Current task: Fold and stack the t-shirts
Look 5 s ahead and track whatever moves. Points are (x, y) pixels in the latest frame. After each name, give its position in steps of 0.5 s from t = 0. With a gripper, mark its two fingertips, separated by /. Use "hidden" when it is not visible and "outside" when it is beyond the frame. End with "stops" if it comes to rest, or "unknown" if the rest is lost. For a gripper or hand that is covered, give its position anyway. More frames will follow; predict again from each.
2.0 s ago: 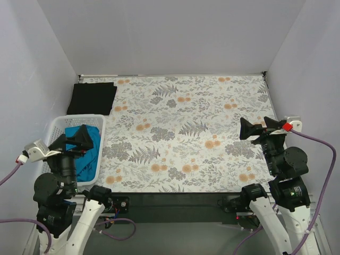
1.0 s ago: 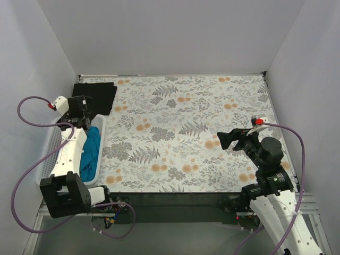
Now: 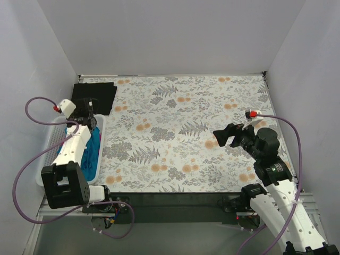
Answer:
teal t-shirt: (79, 152) (130, 92) (206, 108) (205, 140) (203, 144) (204, 144) (205, 144) (194, 150) (190, 150) stops
robot's left gripper: (83, 127)/(84, 126) (137, 67)/(139, 67) (183, 84)/(187, 85) (156, 124)/(171, 123) (147, 144)/(162, 144) (140, 144)/(155, 146) (138, 140)/(154, 142) (120, 133)/(135, 130) (128, 136)/(143, 134) (134, 138)/(148, 138) (134, 139)/(149, 139)
robot's right gripper: (214, 131)/(229, 127) (215, 130)/(230, 126) (223, 127)/(240, 123) (215, 133)/(231, 131) (211, 140)/(225, 140) (208, 136)/(214, 137) (209, 123)/(209, 123) (157, 157)/(157, 157) (187, 138)/(195, 135) (199, 149)/(205, 147) (195, 149)/(199, 147)

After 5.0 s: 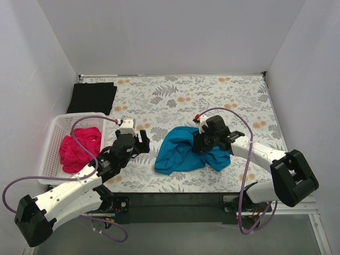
teal t-shirt: (190, 150) (190, 150) (190, 150) (190, 150) (190, 148) (188, 138) (187, 132) stops
robot's left gripper: (134, 139)/(149, 139) (135, 139)/(149, 139) (133, 139)/(148, 139) (128, 138)/(142, 135) (152, 149)/(168, 150) (149, 142)/(150, 142) (137, 114)/(153, 115) (125, 145)/(140, 137) (123, 146)/(131, 140) (129, 145)/(133, 142) (129, 136)/(130, 136)
robot's right gripper: (192, 150)/(196, 148) (191, 151)/(195, 149) (181, 151)/(181, 151) (162, 166)/(168, 158) (205, 146)/(218, 143) (223, 134)/(223, 134) (219, 113)/(229, 113) (189, 138)/(195, 136) (193, 145)/(200, 142) (196, 145)/(203, 142) (212, 134)/(222, 133)

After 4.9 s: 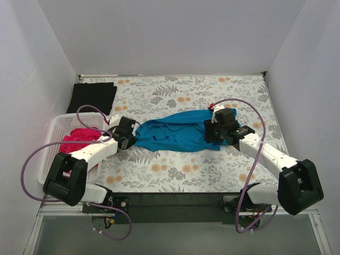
teal t-shirt: (186, 132) (187, 129) (184, 129) (187, 123) (185, 122) (182, 122) (181, 121) (181, 121) (181, 121) (183, 122) (186, 125)
robot's left gripper: (131, 142)/(132, 141) (123, 126)/(124, 126) (117, 124)/(118, 124) (111, 118)/(112, 118) (114, 120)/(115, 119) stops
robot's right gripper: (205, 137)/(214, 135) (223, 134)/(234, 136) (224, 141)/(224, 141) (240, 112)/(240, 112) (229, 97)/(229, 97) (220, 99)/(227, 100) (216, 121)/(225, 122) (212, 119)/(219, 120) (214, 117)/(215, 117) (218, 117)/(218, 117) (220, 128)/(220, 128)

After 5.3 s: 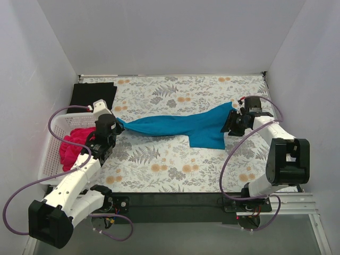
teal t-shirt: (189, 126) (189, 126) (189, 126) (189, 126) (193, 107) (197, 91) (197, 110) (193, 133) (189, 132) (189, 126) (189, 127)
robot's left gripper: (116, 121)/(118, 121) (117, 122)/(119, 121) (118, 121)/(119, 121) (118, 121)/(119, 121) (121, 100)/(122, 99) (102, 61)/(104, 60) (83, 62)/(85, 61) (130, 92)/(132, 91) (129, 99)/(130, 99) stops
robot's right gripper: (221, 131)/(228, 133) (219, 139)/(228, 140) (219, 146)/(226, 146) (219, 146)/(219, 146) (232, 107)/(232, 107) (290, 67)/(290, 67) (331, 64)/(331, 64) (251, 65)/(251, 65) (232, 87)/(232, 87) (232, 86)/(232, 86) (234, 89)/(234, 89)

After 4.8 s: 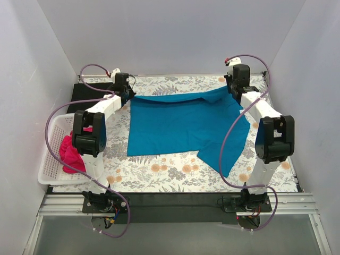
robot's left gripper: (130, 95)/(131, 94) (129, 103)/(130, 102) (129, 110)/(130, 110) (129, 105)/(130, 105) (130, 113)/(131, 113) (131, 115)/(132, 114) (132, 122)/(133, 121) (132, 122)/(132, 121) (129, 122)/(132, 119) (129, 102)/(136, 97) (135, 111)/(140, 108)
robot's right gripper: (234, 85)/(234, 85) (234, 92)/(234, 92) (233, 103)/(233, 103) (236, 98)/(236, 98) (237, 99)/(237, 99) (237, 101)/(237, 101) (236, 105)/(236, 105) (237, 102)/(237, 102) (231, 113)/(238, 114) (237, 95)/(241, 97) (233, 96)/(236, 98)

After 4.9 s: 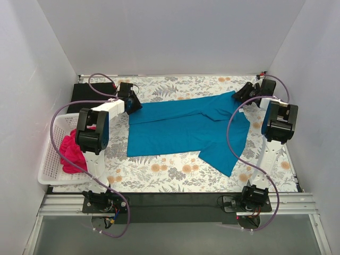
teal t-shirt: (189, 129) (190, 132) (189, 141) (189, 141) (189, 136) stops
robot's left gripper: (135, 111)/(140, 108) (134, 115)/(138, 113) (128, 121)/(137, 116) (134, 114)/(142, 110) (137, 106)/(145, 101) (130, 95)/(142, 88) (122, 121)/(135, 116) (121, 128)/(134, 123) stops
robot's right gripper: (233, 96)/(236, 98) (240, 110)/(241, 110) (241, 112)/(244, 114) (217, 119)/(221, 119) (222, 115)/(227, 116) (204, 116)/(208, 115) (207, 126)/(209, 125) (209, 125)/(212, 124) (210, 123)/(210, 123) (209, 120)/(212, 119) (201, 121)/(204, 119)

